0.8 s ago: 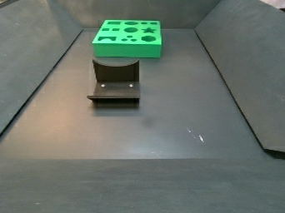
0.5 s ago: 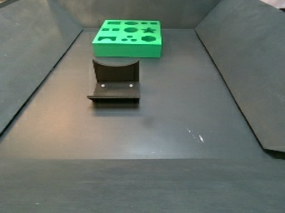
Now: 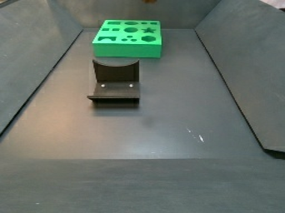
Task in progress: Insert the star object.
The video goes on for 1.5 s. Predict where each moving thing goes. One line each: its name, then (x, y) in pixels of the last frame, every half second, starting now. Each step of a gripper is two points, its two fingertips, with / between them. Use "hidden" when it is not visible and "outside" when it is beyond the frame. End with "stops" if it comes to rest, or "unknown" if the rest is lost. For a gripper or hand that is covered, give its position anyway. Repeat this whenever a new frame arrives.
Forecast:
brown star peg: (149, 1) (146, 8) (146, 15) (151, 17)
robot gripper: outside (138, 3)/(151, 3) (139, 11)/(152, 11) (144, 17)/(158, 17)

